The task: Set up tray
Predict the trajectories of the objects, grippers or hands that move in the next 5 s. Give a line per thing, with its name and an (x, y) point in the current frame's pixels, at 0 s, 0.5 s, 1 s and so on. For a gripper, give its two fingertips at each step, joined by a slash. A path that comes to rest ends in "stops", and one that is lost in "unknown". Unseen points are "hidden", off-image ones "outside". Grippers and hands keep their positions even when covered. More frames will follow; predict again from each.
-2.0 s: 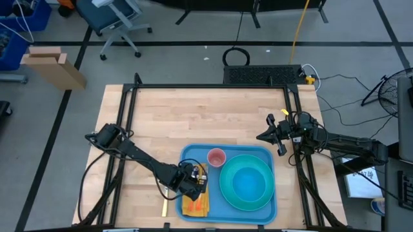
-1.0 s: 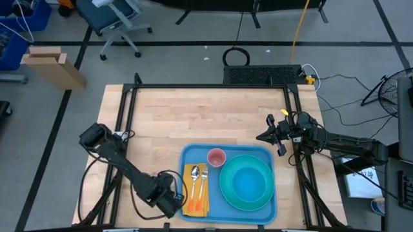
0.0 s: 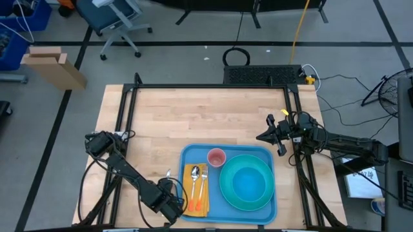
knife with cream handle: (166, 193) (178, 186) (189, 180) (192, 179) (190, 185) stops
robot's left gripper: (160, 201)/(168, 203) (164, 200)/(166, 201) (180, 190)/(182, 190) (192, 188)/(194, 189) (191, 196)/(193, 196) (186, 199)/(188, 199) (186, 195)/(188, 196) (184, 197)/(193, 199) (180, 183)/(188, 188) (187, 162)/(190, 169) (182, 158)/(184, 168)

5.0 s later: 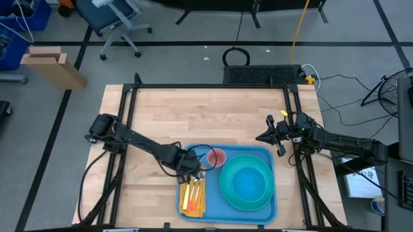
spoon with orange handle: (193, 189) (193, 189) (193, 189) (192, 189) (191, 190) (191, 188) (192, 184) (192, 183) stops
yellow folded napkin: (192, 190) (192, 190) (192, 190) (192, 190) (191, 191) (191, 190) (191, 186) (191, 184) stops
robot's left gripper: (182, 158)/(184, 168) (184, 162)/(185, 169) (185, 161)/(187, 167) (183, 163)/(185, 169) (182, 165)/(184, 171) (185, 168)/(185, 168) (185, 160)/(185, 160) (187, 159)/(188, 162) (197, 153)/(197, 156) (187, 139)/(187, 139) (172, 139)/(172, 139)

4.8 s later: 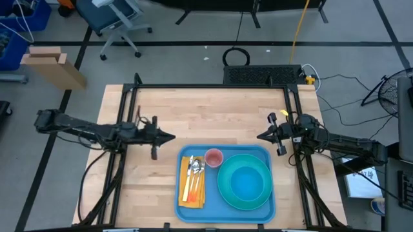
robot's left gripper: (176, 137)/(176, 137) (166, 138)/(166, 138) (164, 137)/(164, 137) (163, 138)/(163, 138) (160, 135)/(160, 135) (161, 138)/(161, 138) stops

